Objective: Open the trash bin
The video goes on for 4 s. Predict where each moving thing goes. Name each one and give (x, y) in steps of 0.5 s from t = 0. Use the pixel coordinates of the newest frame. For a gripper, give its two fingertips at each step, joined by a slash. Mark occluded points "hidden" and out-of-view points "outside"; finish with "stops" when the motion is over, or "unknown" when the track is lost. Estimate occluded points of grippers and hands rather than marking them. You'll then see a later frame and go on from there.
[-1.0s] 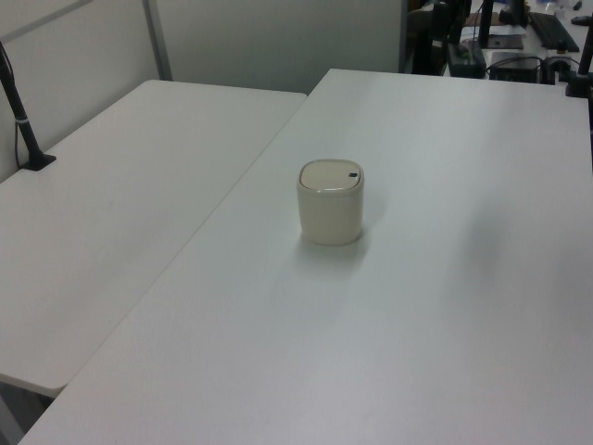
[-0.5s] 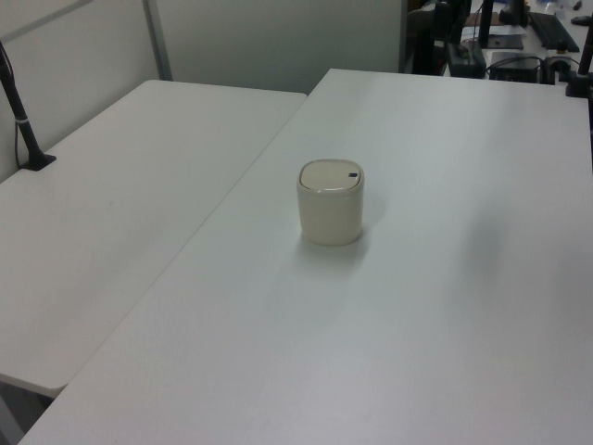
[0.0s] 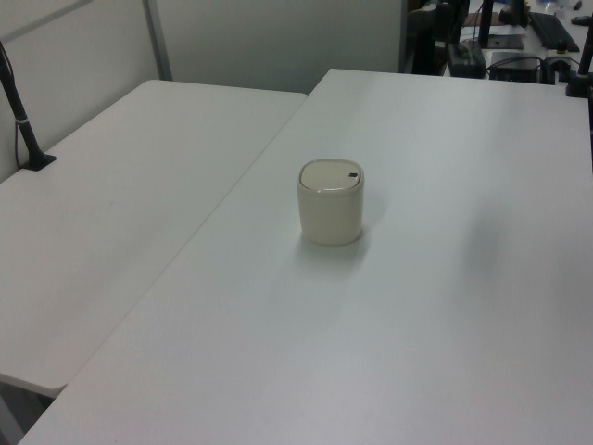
cream trash bin lid: (330, 175) (330, 175) (330, 175) (330, 175) (330, 175) (330, 175) (328, 170) (313, 156) (309, 151)
gripper: (452, 44)/(440, 60) (443, 51)/(443, 68) (412, 87)/(408, 93) (372, 124)/(371, 124) (351, 158)/(351, 158) (347, 175)/(347, 176) (347, 163)/(347, 163) (382, 105)/(372, 109) (429, 72)/(402, 84)

